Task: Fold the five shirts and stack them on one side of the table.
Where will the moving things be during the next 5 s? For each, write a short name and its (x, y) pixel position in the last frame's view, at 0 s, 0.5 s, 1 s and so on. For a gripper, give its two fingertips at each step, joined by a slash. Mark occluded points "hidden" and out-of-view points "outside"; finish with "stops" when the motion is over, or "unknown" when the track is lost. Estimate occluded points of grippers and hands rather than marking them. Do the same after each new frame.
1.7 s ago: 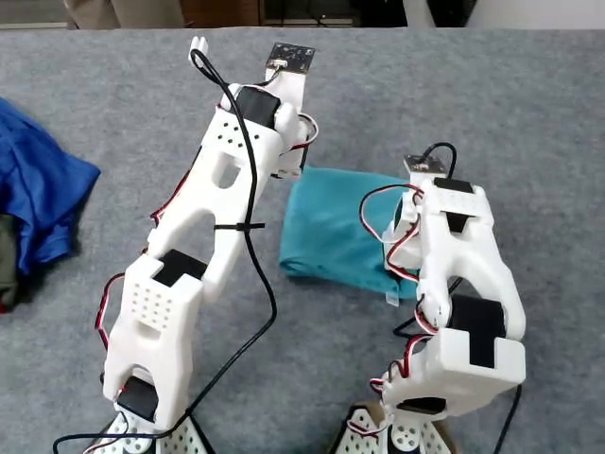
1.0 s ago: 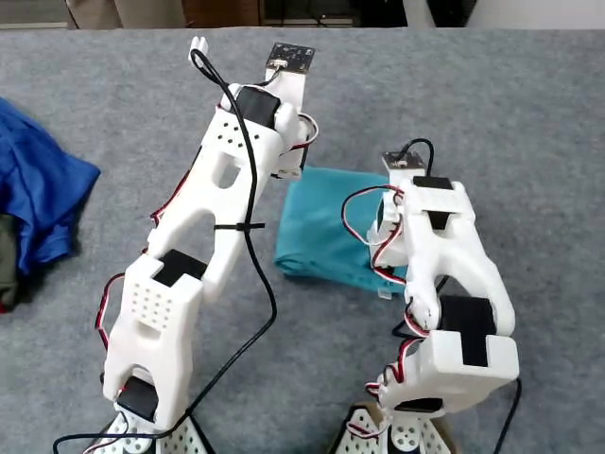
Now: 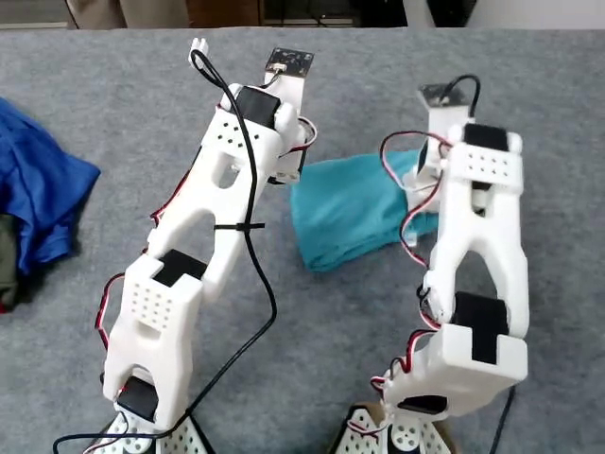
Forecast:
folded teal shirt: (367, 208) (378, 207) (385, 210) (388, 213) (388, 213) (386, 212) (385, 210) (383, 209) (398, 208) (429, 215) (503, 255)
left gripper: (276, 183)/(287, 184) (276, 183)/(287, 184) (276, 183)/(287, 184) (273, 180)/(284, 182) (266, 174)/(278, 176) stops
right gripper: (422, 208)/(429, 211) (433, 207)/(441, 210) (449, 214)/(451, 226) (452, 217)/(449, 237) (443, 212)/(438, 234) (431, 214)/(427, 233) (418, 220)/(418, 234) (405, 227)/(408, 235) (435, 213)/(438, 220) (480, 207)/(481, 215) (562, 252)/(563, 260)

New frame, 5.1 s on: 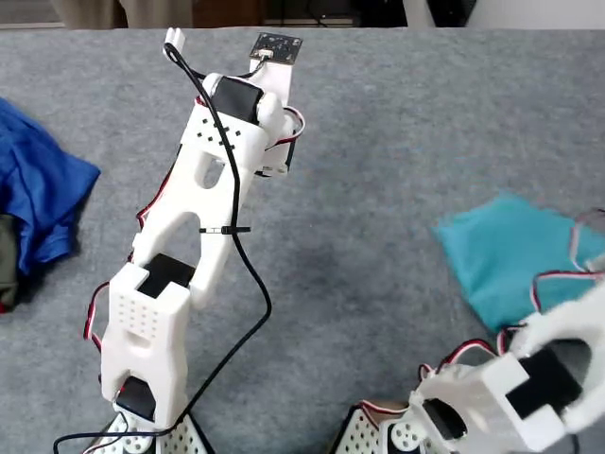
folded teal shirt: (520, 267) (552, 330) (561, 355) (562, 358) (562, 358) (562, 358) (562, 358) (562, 358) (562, 358) (560, 357) (549, 342)
right gripper: (581, 266)/(581, 274) outside outside outside outside (533, 258)/(522, 280) (529, 266)/(520, 286) (548, 278)/(539, 297) (546, 288)/(539, 307) (531, 287)/(529, 296) (510, 270)/(508, 279)

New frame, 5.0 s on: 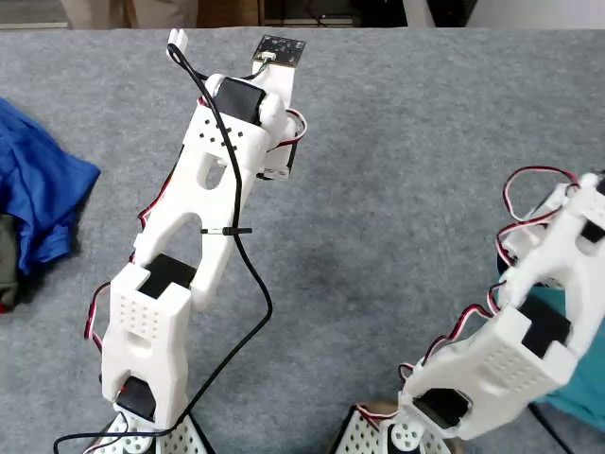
folded teal shirt: (549, 342) (545, 337) (541, 333) stops
olive green shirt: (7, 260) (7, 260) (7, 260) (7, 260) (7, 260) (7, 260) (7, 260) (7, 259) (7, 257) (8, 255) (15, 231)
left gripper: (266, 176)/(277, 178) (266, 176)/(277, 178) (266, 176)/(277, 178) (243, 170)/(254, 171) (137, 142)/(149, 142) outside outside outside outside outside outside
right gripper: (510, 270)/(508, 279) (491, 266)/(487, 275) (483, 258)/(477, 270) (494, 238)/(484, 258) (403, 241)/(394, 252) (296, 202)/(286, 209) (253, 160)/(243, 166) (239, 149)/(228, 155) (243, 158)/(233, 164) (243, 158)/(233, 164) (273, 147)/(262, 152)

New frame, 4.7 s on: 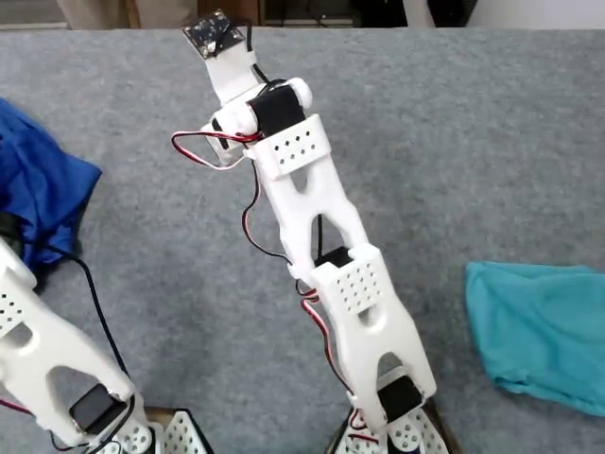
red shirt: hidden hidden (90, 227) (90, 234) (90, 246) (89, 257) (88, 261) (86, 259) (78, 258) (71, 256) (67, 256)
olive green shirt: (9, 253) (19, 217) (29, 180) (35, 169) (38, 176) stops
left gripper: outside outside (132, 180)/(142, 174) (120, 206)/(130, 201) (99, 250)/(110, 247) (82, 286)/(93, 284) (76, 300)/(87, 298) (70, 291)/(83, 287) (50, 270)/(66, 263) (29, 249)/(50, 239) (16, 236)/(39, 223)
right gripper: (243, 158)/(233, 164) (293, 139)/(282, 144) (342, 121)/(331, 123) (377, 114)/(366, 115) (403, 115)/(391, 115) (418, 115)/(406, 115) (418, 115)/(406, 115) (420, 117)/(409, 117) (426, 120)/(415, 119) (432, 123)/(421, 122) (434, 128)/(423, 127)

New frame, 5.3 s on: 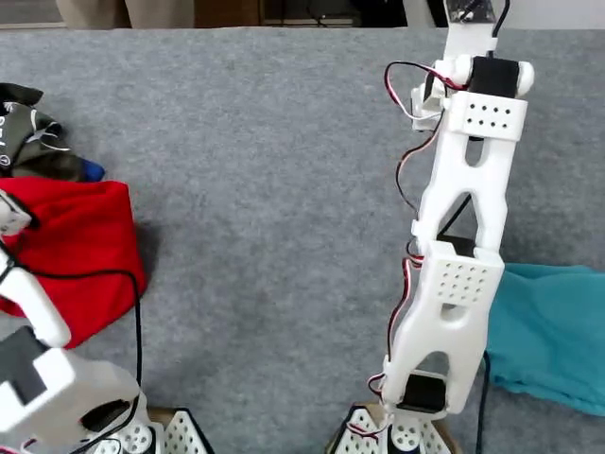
red shirt: (68, 257) (68, 257) (68, 257) (68, 257) (66, 255) (79, 255) (80, 257) (88, 259) (96, 260) stops
olive green shirt: (40, 180) (40, 180) (40, 180) (40, 180) (39, 185) (39, 185) (41, 192) stops
left gripper: (13, 236)/(38, 220) (17, 253)/(33, 241) (45, 219)/(64, 201) (19, 229)/(42, 217) (19, 218)/(26, 212) (104, 189)/(114, 186) (310, 251)/(320, 258) (184, 251)/(200, 245) (59, 252)/(80, 232) (65, 231)/(88, 214) (72, 210)/(95, 196)
right gripper: (432, 132)/(421, 131) (437, 126)/(425, 125) (451, 127)/(440, 126) (457, 158)/(445, 157) (457, 160)/(445, 159) (474, 167)/(462, 166) (527, 183)/(517, 179) (483, 183)/(472, 183) (438, 184)/(426, 186) stops

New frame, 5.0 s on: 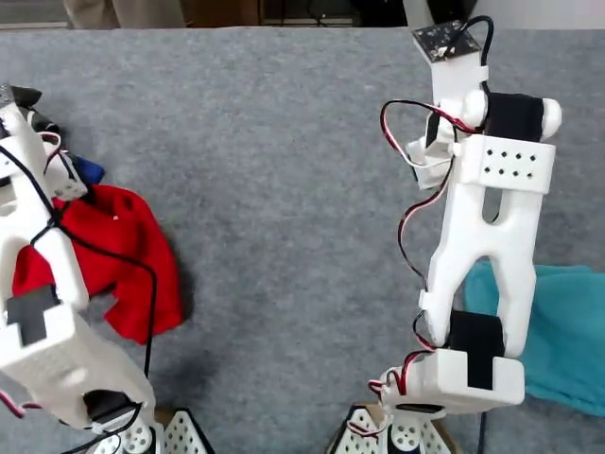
red shirt: (96, 260) (96, 260) (95, 253) (188, 256) (246, 269) (246, 269) (246, 269) (246, 269) (276, 259) (306, 250) (336, 241)
left gripper: (72, 210)/(95, 196) (81, 236)/(91, 231) (111, 180)/(122, 178) (295, 228)/(305, 233) (346, 213)/(401, 193) (61, 180)/(95, 151) (0, 257)/(23, 236) (0, 274)/(26, 260) (37, 265)/(69, 250) (73, 257)/(112, 241) (110, 248)/(155, 231)
right gripper: (437, 184)/(425, 186) (437, 184)/(425, 186) (444, 184)/(433, 186) (540, 207)/(530, 203) (562, 206)/(551, 201) (349, 183)/(336, 188) (217, 210)/(199, 218) (217, 227)/(209, 232) (296, 218)/(288, 221) (375, 209)/(366, 210) (454, 201)/(445, 199)

